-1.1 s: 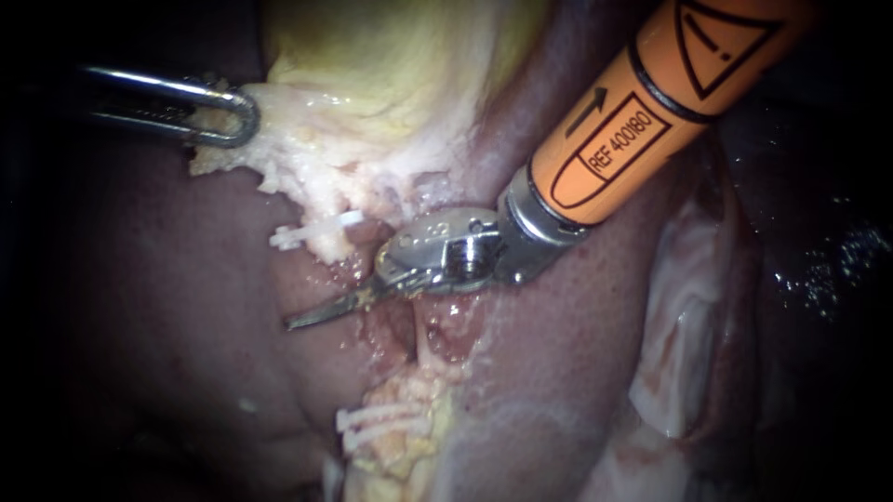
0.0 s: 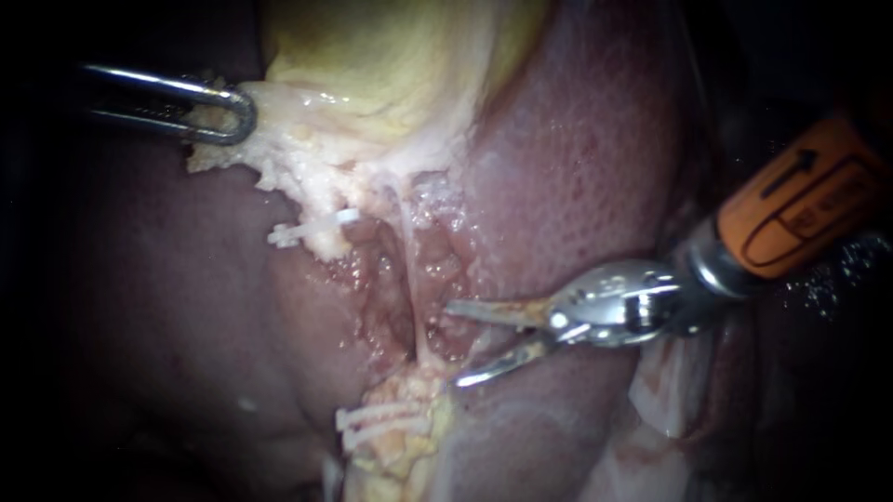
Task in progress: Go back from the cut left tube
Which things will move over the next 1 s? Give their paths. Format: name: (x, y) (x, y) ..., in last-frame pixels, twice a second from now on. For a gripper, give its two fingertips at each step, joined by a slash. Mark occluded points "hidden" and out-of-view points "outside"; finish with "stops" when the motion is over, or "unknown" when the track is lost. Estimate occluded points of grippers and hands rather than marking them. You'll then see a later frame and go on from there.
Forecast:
yellow gallbladder with clipped duct: (382, 95) (382, 95) (406, 102)
left gripper: (257, 117)/(250, 124) (257, 117)/(250, 124) (307, 145)/(299, 151)
right gripper: (445, 307)/(456, 382) (564, 245)/(567, 325) (567, 245)/(569, 323)

